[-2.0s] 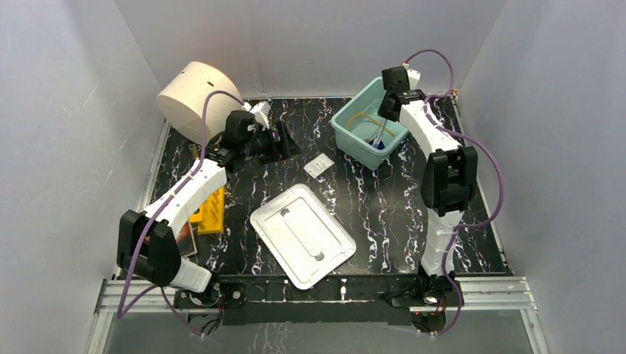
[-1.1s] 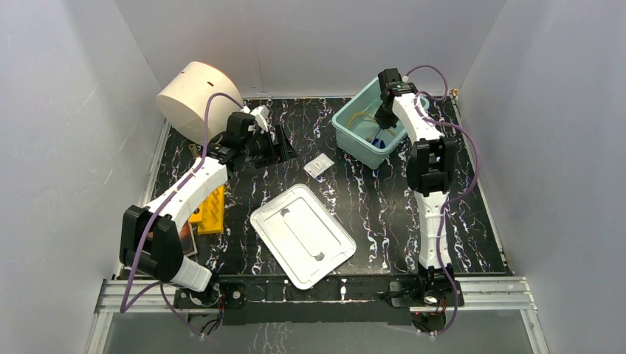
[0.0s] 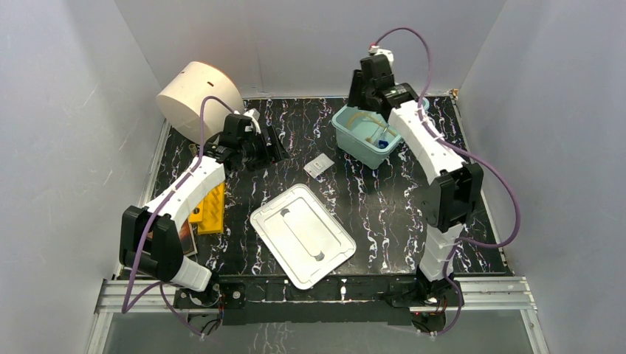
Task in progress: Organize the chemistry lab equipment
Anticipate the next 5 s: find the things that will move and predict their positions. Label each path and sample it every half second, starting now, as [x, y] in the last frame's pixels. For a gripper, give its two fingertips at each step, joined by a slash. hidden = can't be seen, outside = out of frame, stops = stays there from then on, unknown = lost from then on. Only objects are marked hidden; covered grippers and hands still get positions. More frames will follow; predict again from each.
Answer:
small white packet: [319, 165] [319, 165] [319, 165] [319, 165] hidden hidden [332, 171] stops
robot's left gripper: [270, 164]/[289, 157] [257, 172]/[276, 161] [257, 174]/[275, 162] stops
robot's right gripper: [351, 102]/[368, 104] [306, 139]/[324, 137] [300, 151]/[312, 148] [307, 163]/[320, 159] [320, 175]/[332, 172] [322, 178]/[336, 175] [321, 169]/[339, 165] [321, 169]/[338, 166] [326, 173]/[342, 166] [318, 174]/[334, 165] [314, 176]/[333, 166]

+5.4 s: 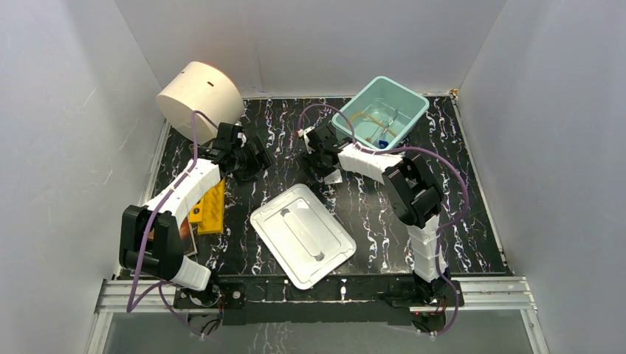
small white packet: [331, 172] [327, 178] [326, 179] [325, 179] [320, 174] [312, 166] [305, 157] [304, 153] [307, 150] [309, 147] [317, 137]
robot's left gripper: [257, 179]/[276, 167] [257, 180]/[275, 169] [257, 180]/[275, 169] [257, 180]/[275, 169] [257, 180]/[275, 168] [262, 179]/[280, 168] [284, 172]/[296, 161] [298, 162]/[299, 161] [300, 160]/[300, 160] [304, 154]/[304, 153] [304, 154]/[304, 153]
robot's right gripper: [311, 180]/[328, 169] [315, 182]/[322, 177] [319, 173]/[336, 165] [317, 180]/[333, 173] [323, 176]/[327, 174] [324, 166]/[324, 166] [310, 149]/[310, 149] [303, 148]/[303, 148] [303, 148]/[319, 150] [301, 142]/[312, 151] [312, 141]/[314, 142]

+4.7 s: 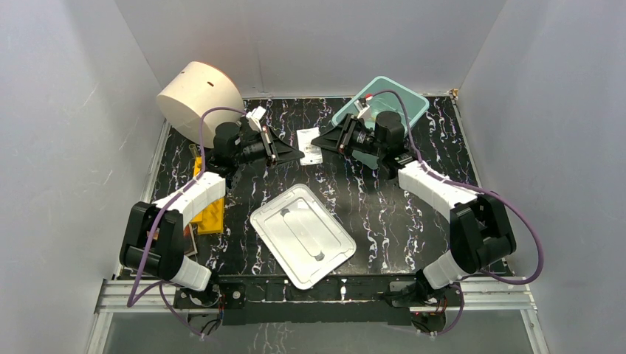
white bin lid: [302, 236] [302, 236] [302, 236] [302, 236] [302, 236] [302, 236] [302, 236] [302, 235] [302, 226] [301, 197] [303, 176]
small white packet: [309, 146] [322, 131] [375, 111] [384, 127] [381, 137] hidden [381, 138] [381, 138] [381, 138] [381, 138] hidden
robot's left gripper: [304, 154]/[304, 153] [299, 156]/[306, 149] [291, 166]/[302, 158] [281, 169]/[296, 160] [272, 174]/[289, 165] [265, 177]/[282, 168] [262, 178]/[280, 169] [262, 178]/[280, 168] [260, 176]/[278, 165] [249, 168]/[269, 157] [252, 174]/[271, 161]
robot's right gripper: [312, 141]/[314, 143] [327, 126]/[327, 126] [379, 102]/[379, 102] [383, 134]/[383, 134] [377, 121]/[388, 124] [324, 156]/[340, 150] [326, 209]/[333, 205] [329, 219]/[333, 217] [334, 211]/[334, 211] [331, 180]/[331, 180] [332, 166]/[332, 166]

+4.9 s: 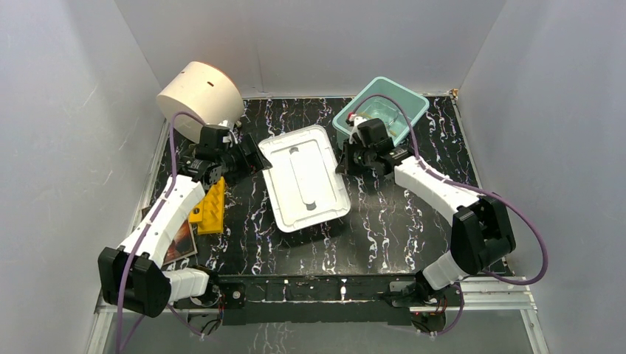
white bin lid: [304, 178] [299, 171] [290, 168] [278, 171] [273, 170] [274, 172] [277, 174] [285, 168] [299, 140] [327, 103] [369, 90]
robot's left gripper: [249, 176]/[270, 165] [267, 160]/[274, 152] [266, 153]/[268, 151] [251, 159]/[254, 157] [249, 157]/[252, 154] [249, 159]/[252, 156] [243, 156]/[255, 144] [231, 143]/[252, 125] [232, 142]/[254, 123] [239, 152]/[259, 134] [255, 149]/[275, 133]
robot's right gripper: [337, 170]/[337, 170] [331, 161]/[331, 161] [327, 158]/[335, 158] [289, 159]/[311, 150] [265, 201]/[282, 183] [266, 190]/[271, 184] [281, 191]/[283, 187] [294, 176]/[297, 173] [304, 146]/[308, 145] [338, 105]/[342, 106] [383, 100]/[385, 104]

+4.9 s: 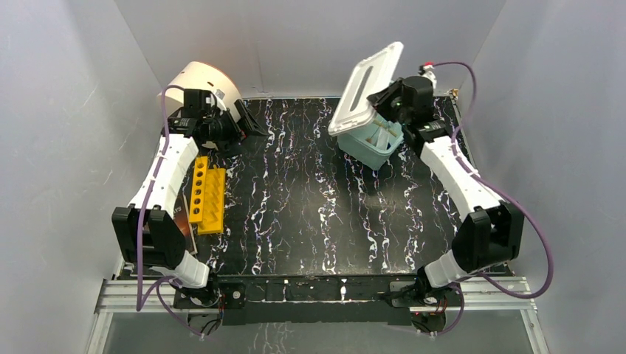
white bin lid: [366, 89] [380, 94] [386, 92] [392, 96] [402, 109] [401, 112] [398, 113] [393, 114] [388, 114] stops
small white packet: [381, 138] [391, 141] [395, 142] [395, 142] hidden hidden hidden hidden hidden hidden hidden
robot's left gripper: [247, 150]/[267, 134] [266, 144]/[286, 129] [279, 140]/[299, 127] [293, 128]/[312, 115] [311, 121]/[331, 112] [319, 124]/[339, 116] [321, 121]/[341, 114] [321, 124]/[341, 117] [324, 126]/[344, 119] [329, 132]/[349, 126] [332, 133]/[346, 128]
robot's right gripper: [370, 97]/[373, 100] [385, 104]/[387, 107] [390, 102]/[392, 105] [400, 105]/[401, 108] [408, 121]/[410, 127] [412, 131]/[419, 141] [414, 140]/[423, 149] [412, 138]/[417, 142] stops

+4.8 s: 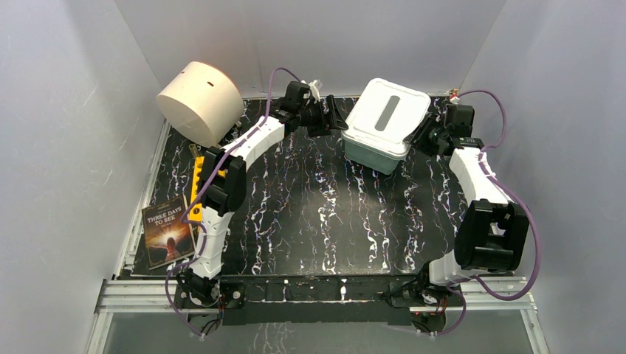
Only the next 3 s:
teal plastic bin: [385, 127] [385, 127] [380, 126] [363, 124] stops
white bin lid: [386, 116] [386, 116] [381, 116] [365, 113] stops
robot's left gripper: [331, 133]/[347, 127] [331, 133]/[346, 129] [326, 133]/[341, 128] [303, 124]/[323, 118] [268, 131]/[295, 123] [214, 143]/[246, 134] [185, 160]/[220, 152]
robot's right gripper: [405, 139]/[412, 144] [408, 139]/[417, 144] [402, 137]/[408, 141] [388, 130]/[398, 135] [399, 124]/[421, 134] [427, 145]/[457, 155] [432, 151]/[463, 161]

